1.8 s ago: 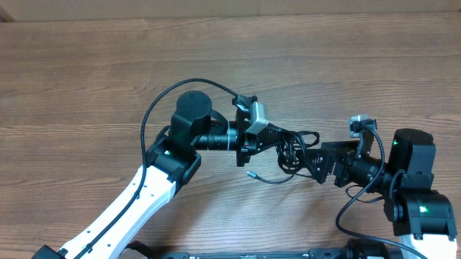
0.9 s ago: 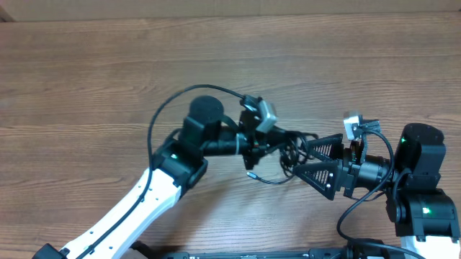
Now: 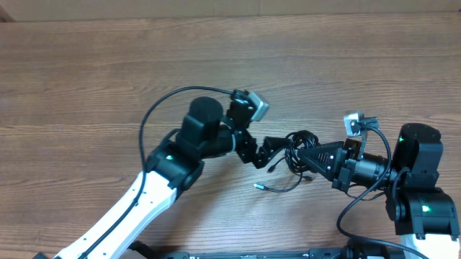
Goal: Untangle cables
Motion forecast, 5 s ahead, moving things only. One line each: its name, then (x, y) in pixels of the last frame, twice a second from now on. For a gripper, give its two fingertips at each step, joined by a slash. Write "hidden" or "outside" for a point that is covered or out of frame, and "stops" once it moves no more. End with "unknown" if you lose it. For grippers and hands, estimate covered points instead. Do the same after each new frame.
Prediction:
black cable one: (298, 157) (301, 154) (301, 156) (303, 158) (301, 156) (297, 152) (296, 154) (293, 158) (291, 157) (287, 153) (277, 140)
black cable two: (300, 152) (304, 150) (303, 152) (305, 154) (303, 152) (299, 146) (298, 148) (295, 152) (293, 153) (289, 149) (279, 137)
black cable three: (300, 152) (304, 150) (303, 152) (305, 154) (303, 152) (299, 146) (298, 148) (295, 152) (293, 153) (289, 149) (279, 137)
robot's left gripper: (266, 114)/(289, 141) (257, 120)/(278, 152) (273, 137)/(284, 178) (284, 133)/(295, 177) (282, 127)/(294, 171) (287, 131)/(298, 173) (285, 139)/(290, 151) (286, 141)/(286, 142) (286, 141)/(286, 141) (278, 131)/(278, 131) (273, 115)/(273, 115)
robot's right gripper: (300, 152)/(300, 152) (310, 141)/(310, 141) (311, 141)/(311, 141) (313, 140)/(313, 140) (309, 140)/(309, 140) (310, 127)/(310, 127) (308, 128)/(308, 128) (309, 126)/(308, 133) (315, 118)/(317, 143) (314, 120)/(322, 142) (305, 130)/(320, 138)

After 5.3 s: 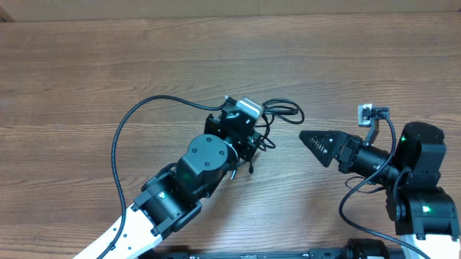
black cable one: (267, 129) (294, 137) (292, 138) (295, 154) (290, 165) (279, 158) (265, 150) stops
black cable two: (268, 128) (292, 137) (290, 139) (292, 155) (283, 169) (264, 167) (243, 158) stops
black cable three: (268, 128) (292, 137) (290, 139) (292, 155) (286, 168) (269, 162) (249, 157) stops
robot's left gripper: (256, 103)/(256, 103) (285, 104)/(285, 104) (294, 103)/(294, 103) (306, 116)/(306, 116) (307, 122)/(307, 122) (253, 107)/(253, 107) (204, 113)/(240, 127) (190, 128)/(225, 133) (182, 128)/(215, 131) stops
robot's right gripper: (302, 135)/(318, 137) (295, 152)/(307, 139) (294, 166)/(302, 144) (304, 139)/(326, 141) (319, 135)/(343, 154) (313, 131)/(335, 149) (312, 132)/(334, 149) (311, 135)/(335, 148) (306, 132)/(332, 141) (302, 104)/(332, 108) (281, 116)/(309, 105)

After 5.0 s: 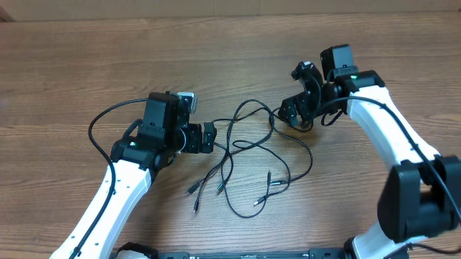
black cable one: (265, 151) (264, 151) (264, 152) (271, 147) (300, 42) (346, 63) (439, 94) (454, 151) (459, 174) (453, 185) (437, 202)
black cable two: (243, 158) (243, 158) (243, 158) (241, 160) (251, 150) stops
black cable three: (249, 157) (249, 157) (249, 157) (249, 155) (259, 142) stops
robot's right gripper: (281, 116)/(309, 105) (267, 128)/(280, 120) (273, 133)/(273, 133) (290, 103)/(290, 103) outside outside outside outside outside outside outside

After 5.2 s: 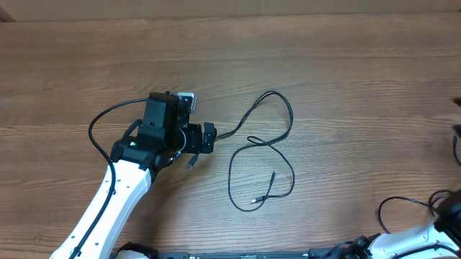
black cable two: (251, 150) (251, 150) (251, 150) (251, 150) (251, 150) (251, 150) (251, 150) (247, 151) (249, 147) (255, 143) (260, 143)
robot's right gripper: (453, 99)/(455, 123) (359, 83)/(381, 103) (301, 89)/(331, 96) (292, 104)/(309, 106) (289, 109)/(309, 109) (290, 107)/(304, 107) (282, 108)/(290, 108) (285, 114)/(285, 114) (283, 117)/(283, 117) (301, 55)/(301, 55) (306, 58)/(339, 49)

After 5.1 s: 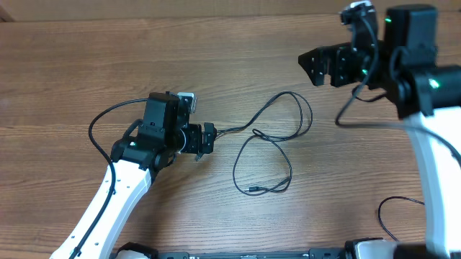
black cable two: (261, 142) (261, 142) (261, 142) (260, 143) (286, 102) (310, 63) (297, 72) (300, 79) (276, 112) (268, 124) (268, 124)
black cable three: (268, 139) (268, 139) (267, 139) (266, 139) (291, 95) (311, 54) (293, 66) (301, 70) (277, 99) (264, 109) (264, 109)
robot's right gripper: (302, 60)/(337, 52) (290, 93)/(313, 92) (287, 104)/(307, 104) (290, 118)/(290, 118) (306, 43)/(306, 43) outside outside (316, 22)/(316, 22) (261, 77)/(261, 77) (252, 102)/(252, 102) (252, 102)/(252, 102)

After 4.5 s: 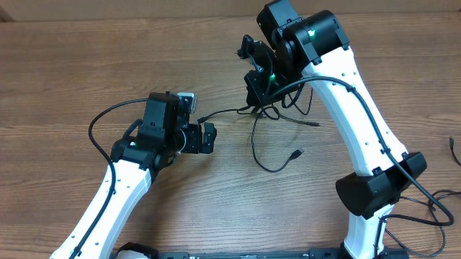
black cable two: (268, 124) (268, 124) (255, 132) (226, 149) (229, 151) (233, 153) (237, 154) (239, 155) (234, 153) (230, 155) (226, 156)
black cable three: (264, 109) (264, 109) (244, 113) (205, 132) (202, 137) (202, 141) (203, 145) (203, 148) (205, 146) (208, 140) (215, 131)
robot's left gripper: (182, 129)/(215, 132) (184, 128)/(217, 132) (174, 112)/(201, 119) (173, 104)/(194, 122) (167, 100)/(185, 124) (192, 114)/(209, 140) (198, 133)/(212, 160) (212, 145)/(222, 170) (214, 135)/(220, 144) (210, 132)/(215, 141) (218, 116)/(221, 129)
robot's right gripper: (252, 102)/(252, 102) (252, 102)/(252, 102) (229, 111)/(229, 111) (201, 142)/(201, 142) (211, 149)/(211, 149) (201, 163)/(201, 163) (206, 156)/(206, 156) (197, 145)/(197, 145) (200, 141)/(200, 141) (219, 112)/(219, 112) (240, 105)/(244, 90)

